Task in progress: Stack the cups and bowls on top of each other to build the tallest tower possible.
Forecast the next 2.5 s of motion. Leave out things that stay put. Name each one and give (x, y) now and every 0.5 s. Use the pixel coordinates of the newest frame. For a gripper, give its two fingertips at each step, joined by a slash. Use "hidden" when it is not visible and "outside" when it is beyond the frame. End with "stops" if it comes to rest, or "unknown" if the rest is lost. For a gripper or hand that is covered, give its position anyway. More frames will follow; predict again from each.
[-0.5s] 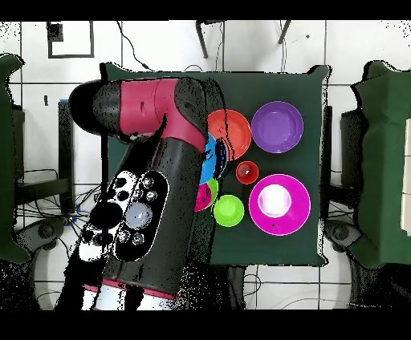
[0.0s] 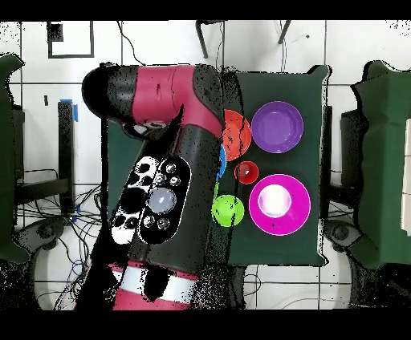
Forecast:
blue bowl: (201, 158) (201, 158) (201, 158) (200, 161) (196, 170) (194, 176)
gripper: (193, 133)/(193, 133) (194, 128)/(194, 128) (190, 133)/(190, 133) (189, 140)/(189, 140) (187, 151)/(187, 151) (183, 160)/(183, 160)

